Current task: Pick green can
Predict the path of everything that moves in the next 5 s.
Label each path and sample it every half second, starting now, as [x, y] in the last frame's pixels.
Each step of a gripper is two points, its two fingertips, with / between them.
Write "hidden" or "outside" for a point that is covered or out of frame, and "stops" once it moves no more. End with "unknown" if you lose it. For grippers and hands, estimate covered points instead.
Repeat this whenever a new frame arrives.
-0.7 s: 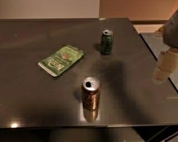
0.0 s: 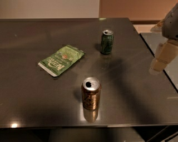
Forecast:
green soda can: [107, 42] [107, 42] [107, 42] [107, 42] [107, 42] [107, 42] [106, 42] [106, 42] [105, 41] [106, 38] [108, 35]
robot gripper: [153, 72]/[151, 30] [142, 62]/[144, 26] [131, 51]/[136, 22] [122, 44]/[129, 21] [116, 45]/[123, 24] [109, 47]/[117, 28] [106, 46]/[113, 31] [104, 44]/[109, 33] [102, 43]/[105, 35] [103, 40]/[107, 33] [105, 38]/[108, 30]

